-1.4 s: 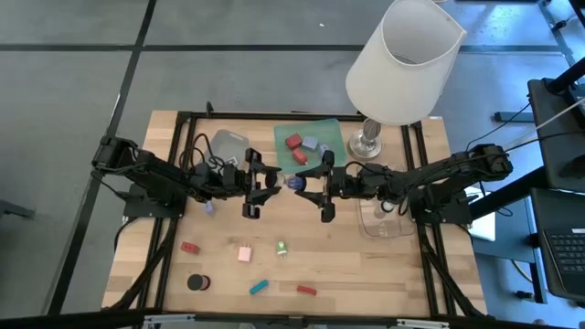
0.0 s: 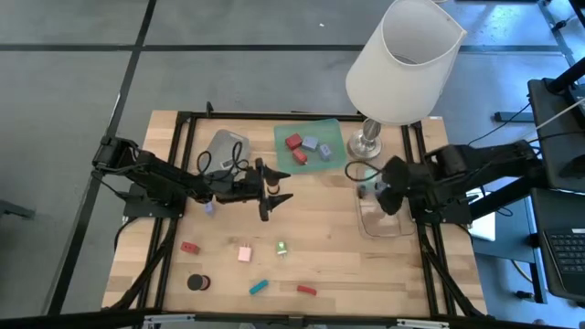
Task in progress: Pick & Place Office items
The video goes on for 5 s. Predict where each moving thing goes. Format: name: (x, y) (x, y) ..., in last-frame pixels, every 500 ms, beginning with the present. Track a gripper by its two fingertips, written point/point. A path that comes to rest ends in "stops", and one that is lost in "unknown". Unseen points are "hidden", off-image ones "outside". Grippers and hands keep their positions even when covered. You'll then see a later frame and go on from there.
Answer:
purple sand timer: (372, 189) (378, 193) (384, 196) (386, 196) (381, 192) (378, 189) (376, 191) (372, 194) stops
robot's left gripper: (291, 176)/(294, 193) (290, 176)/(294, 194) (291, 178)/(294, 196) (291, 177)/(294, 195) (290, 175)/(293, 193) (290, 176)/(293, 193) (290, 176)/(293, 193) (290, 175)/(293, 192) (283, 171)/(288, 188) (276, 168)/(281, 186) (272, 171)/(277, 188)
robot's right gripper: (380, 199)/(388, 191) (391, 213)/(402, 205) (383, 210)/(392, 199) (381, 203)/(388, 192) (372, 198)/(379, 187) (369, 199)/(377, 188) (370, 199)/(379, 187) (363, 187)/(374, 171) (356, 173)/(369, 156) stops

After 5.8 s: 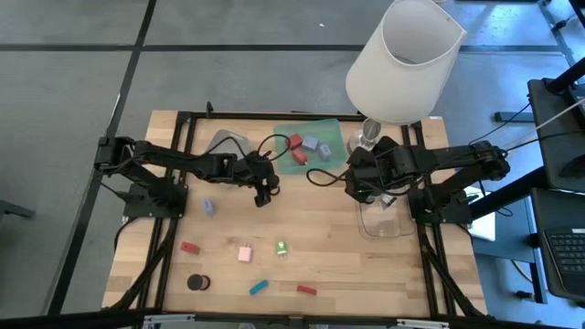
orange sand timer: (272, 185) (282, 179) (279, 177) (275, 178) (275, 180) (278, 183) (281, 185) (284, 185) (287, 184) (288, 186) (291, 179)
robot's left gripper: (273, 175)/(277, 186) (281, 169)/(284, 181) (272, 164)/(275, 178) (264, 168)/(269, 182) (261, 168)/(266, 185) (261, 176)/(263, 195) (266, 176)/(270, 195) (272, 174)/(276, 192) (272, 175)/(275, 193) (272, 176)/(275, 196) (268, 167)/(274, 192)
robot's right gripper: (355, 174)/(368, 156) (350, 169)/(362, 152) (324, 168)/(334, 149) (296, 184)/(302, 165) (293, 184)/(296, 165) (292, 196)/(288, 173) (292, 193)/(287, 170) (291, 193)/(287, 170) (292, 193)/(288, 173) (292, 193)/(288, 178) (292, 187)/(289, 173)

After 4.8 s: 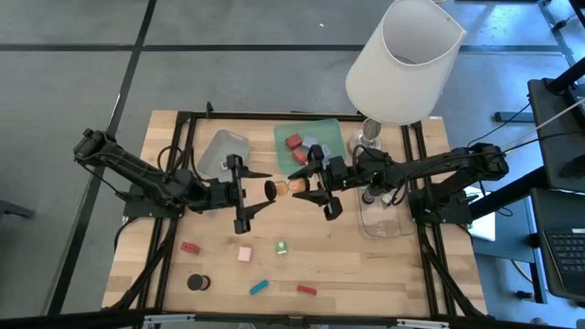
orange sand timer: (288, 187) (294, 169) hidden hidden hidden hidden hidden hidden hidden (395, 210) (395, 210)
robot's left gripper: (272, 175)/(276, 199) (261, 157)/(272, 179) (261, 165)/(270, 184) (258, 159)/(268, 175) (256, 156)/(265, 169) (255, 156)/(264, 170) (254, 157)/(264, 170) (254, 157)/(263, 170) (254, 158)/(263, 170) (262, 183)/(265, 198) (215, 195)/(224, 204)
robot's right gripper: (292, 194)/(288, 179) (297, 176)/(295, 162) (334, 186)/(338, 178) (381, 199)/(391, 195) (385, 214)/(394, 209) (394, 218)/(405, 212) (391, 216)/(401, 208) (388, 216)/(397, 207) (399, 215)/(412, 202) (373, 202)/(385, 188) (355, 187)/(367, 172)

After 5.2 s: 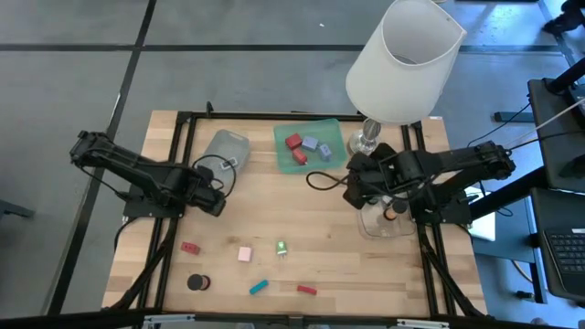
lavender charger plug: hidden hidden hidden hidden hidden hidden (272, 184) (282, 169) (291, 154) stops
robot's left gripper: (198, 197)/(210, 203) (200, 200)/(214, 202) (198, 199)/(212, 201) (203, 207)/(216, 210) (209, 204)/(215, 206) (231, 201)/(236, 205) (281, 167)/(284, 172) (289, 148)/(292, 153) (289, 154)/(292, 159) stops
robot's right gripper: (351, 181)/(362, 165) (349, 165)/(361, 149) (349, 164)/(360, 147) (349, 162)/(360, 146) (345, 163)/(356, 146) (345, 163)/(356, 146) (342, 161)/(354, 145) (335, 158)/(347, 142) stops

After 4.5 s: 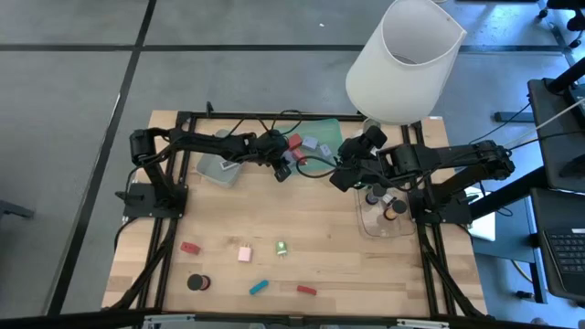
robot's left gripper: (285, 157)/(289, 162) (285, 156)/(289, 162) (289, 156)/(292, 166) (262, 215)/(258, 225) (253, 243)/(243, 250) (250, 255)/(240, 259) (251, 258)/(239, 264) (251, 259)/(238, 262) (250, 257)/(237, 259) (252, 251)/(241, 255) (282, 225)/(274, 232)

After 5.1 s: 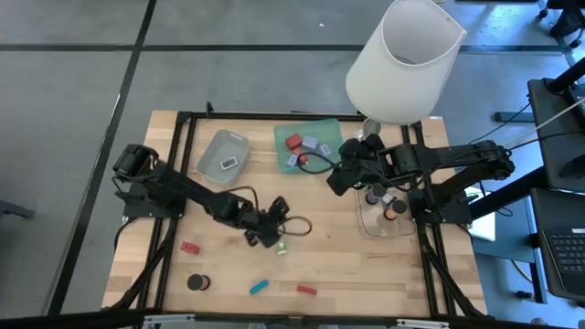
pink charger plug: hidden hidden (292, 135) (292, 141) (287, 151) stops
robot's left gripper: (288, 219)/(281, 226) (307, 153)/(308, 164) (295, 131)/(299, 140) (293, 137)/(298, 146) (293, 136)/(298, 147) (291, 160)/(291, 172) (277, 221)/(268, 234) (286, 239)/(274, 250) (289, 248)/(278, 257) (283, 246)/(274, 254) (290, 237)/(285, 244)
robot's right gripper: (332, 164)/(345, 150) (332, 164)/(345, 149) (334, 155)/(348, 140) (335, 154)/(349, 138) (335, 154)/(349, 139) (334, 159)/(346, 143) (333, 172)/(343, 156) (326, 199)/(332, 182) stops

